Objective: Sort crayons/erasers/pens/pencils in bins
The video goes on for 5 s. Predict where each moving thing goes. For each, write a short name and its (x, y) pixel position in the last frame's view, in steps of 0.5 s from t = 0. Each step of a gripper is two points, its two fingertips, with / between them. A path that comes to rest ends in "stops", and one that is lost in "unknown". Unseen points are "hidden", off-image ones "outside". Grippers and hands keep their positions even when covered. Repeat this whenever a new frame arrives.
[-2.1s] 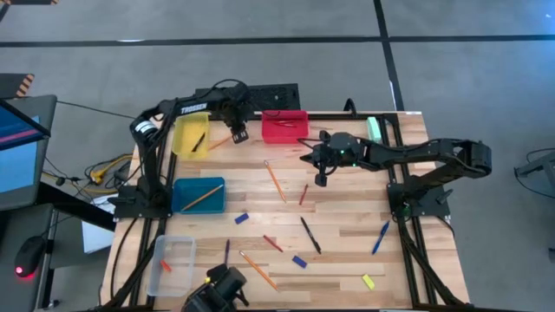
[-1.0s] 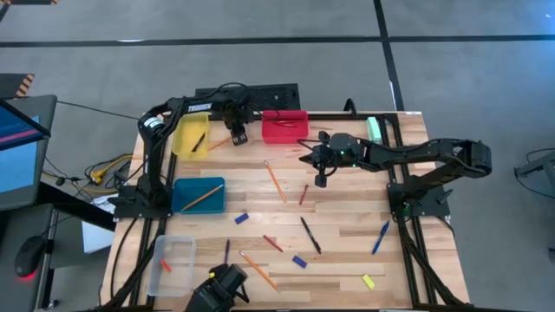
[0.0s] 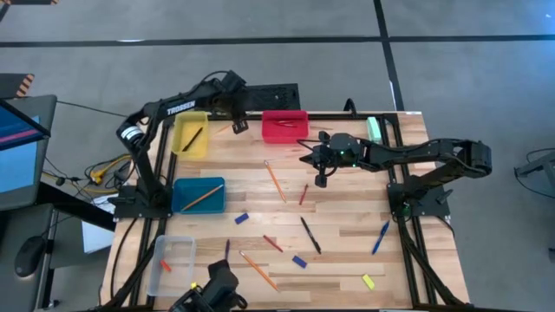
orange pencil: (233, 124) (232, 128) (238, 179) (234, 178) (234, 178) (234, 178) (234, 177) (235, 175) (235, 171) (236, 160) (222, 170)
robot's left gripper: (246, 115)/(246, 116) (245, 118)/(245, 118) (231, 159)/(231, 159) (231, 170)/(231, 170) (248, 173)/(248, 177) (245, 174)/(245, 180) (244, 175)/(244, 177) (248, 167)/(248, 168) (252, 166)/(252, 166) (258, 158)/(258, 158) (241, 165)/(241, 166)

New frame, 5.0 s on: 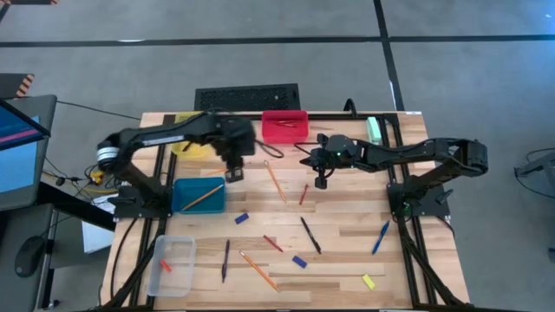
orange pencil: (222, 170) (206, 187) (205, 190) stops
robot's left gripper: (241, 165)/(241, 166) (220, 181)/(220, 181) (221, 185)/(222, 185) (220, 180)/(221, 184) (228, 166)/(229, 171) (230, 140)/(230, 140) (244, 141)/(244, 141) (243, 142)/(243, 142) (246, 148)/(246, 148) stops
robot's right gripper: (299, 163)/(299, 162) (298, 161)/(298, 161) (297, 162)/(297, 161) (297, 162)/(297, 161) (297, 162)/(297, 161) (298, 159)/(298, 159) (304, 157)/(304, 157) (320, 183)/(320, 183) (354, 220)/(357, 219) (371, 234)/(380, 235) (374, 238)/(385, 238)

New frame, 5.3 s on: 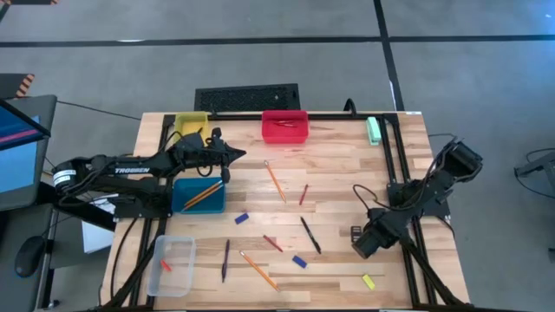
blue pen: hidden hidden (348, 220) (320, 193) (295, 174) (270, 155) (262, 151) (262, 152) (262, 150) (262, 149) (254, 145)
robot's left gripper: (246, 152)/(246, 152) (246, 151)/(246, 151) (246, 151)/(246, 151) (249, 157)/(249, 157) (252, 146)/(252, 153) (255, 142)/(256, 151) (255, 141)/(256, 151) (262, 142)/(263, 155) (268, 144)/(268, 154) (268, 146)/(268, 148) (269, 138)/(270, 140)
robot's right gripper: (371, 241)/(380, 241) (360, 233)/(364, 232) (347, 221)/(348, 220) (319, 191)/(320, 190) (285, 156)/(285, 154) (266, 153)/(266, 151) (263, 153)/(263, 151) (262, 153)/(262, 152) (262, 156)/(262, 154) (262, 156)/(262, 153) (263, 158)/(264, 145)

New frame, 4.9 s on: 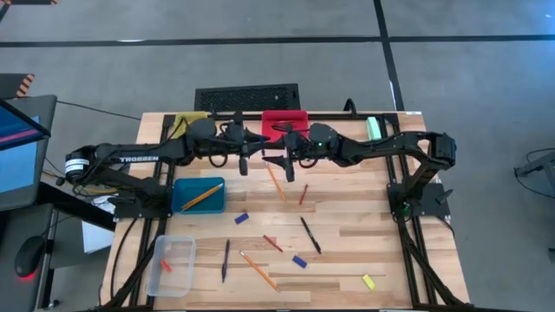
blue pen: (263, 147) (220, 134) (187, 124) (188, 127) (190, 132) (193, 134) (198, 136) (202, 138) stops
robot's left gripper: (270, 140)/(270, 142) (245, 127)/(246, 129) (202, 114)/(204, 115) (199, 118)/(200, 118) (198, 123)/(200, 124) (198, 123)/(200, 124) (196, 119)/(202, 123) (219, 119)/(220, 120) (233, 147)/(233, 147) (233, 159)/(233, 159) (241, 175)/(241, 175)
robot's right gripper: (262, 157)/(263, 146) (267, 162)/(267, 154) (276, 159)/(276, 159) (276, 167)/(276, 167) (276, 169)/(276, 168) (276, 172)/(276, 172) (276, 173)/(276, 172) (285, 164)/(285, 164) (284, 166)/(284, 166) (291, 175)/(291, 175) (296, 170)/(296, 170)

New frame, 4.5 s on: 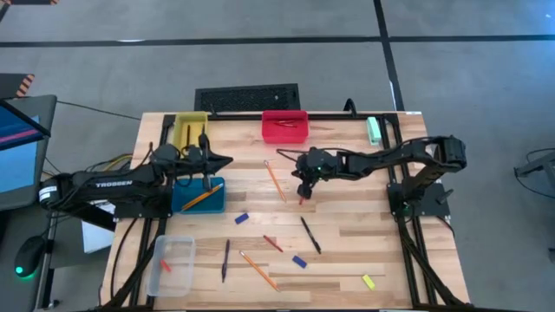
robot's left gripper: (233, 159)/(233, 159) (241, 175)/(241, 175) (255, 181)/(255, 182) (250, 187)/(250, 187) (245, 195)/(245, 196) (248, 200)/(248, 203) (246, 201)/(249, 209) (243, 205)/(248, 217) (243, 208)/(247, 219) (245, 212)/(245, 216) (247, 203)/(247, 205)
robot's right gripper: (291, 175)/(291, 175) (296, 170)/(296, 170) (308, 184)/(308, 184) (308, 184)/(308, 184) (313, 179)/(313, 179) (312, 173)/(312, 173) (312, 170)/(312, 170) stops

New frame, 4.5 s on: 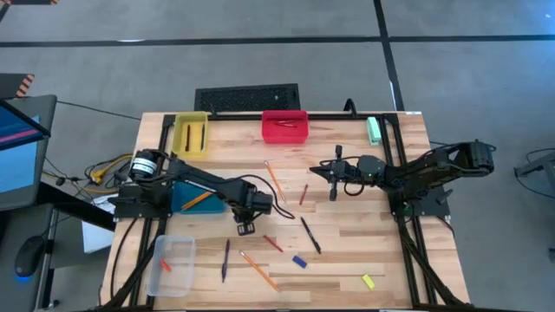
robot's left gripper: (245, 212)/(245, 216) (247, 203)/(247, 205) (235, 209)/(236, 211) (198, 233)/(199, 235) (176, 253)/(178, 255) (179, 255)/(180, 257) (226, 221)/(226, 221) (257, 192)/(257, 192) (267, 175)/(267, 175) (269, 169)/(269, 169) (268, 168)/(268, 168)
robot's right gripper: (310, 169)/(310, 169) (310, 169)/(310, 169) (309, 169)/(310, 169) (309, 171)/(309, 171) (309, 172)/(309, 172) (309, 176)/(309, 176) (309, 182)/(309, 182) (307, 180)/(307, 180) (307, 184)/(307, 184) (306, 198)/(304, 193) (307, 194)/(303, 189)

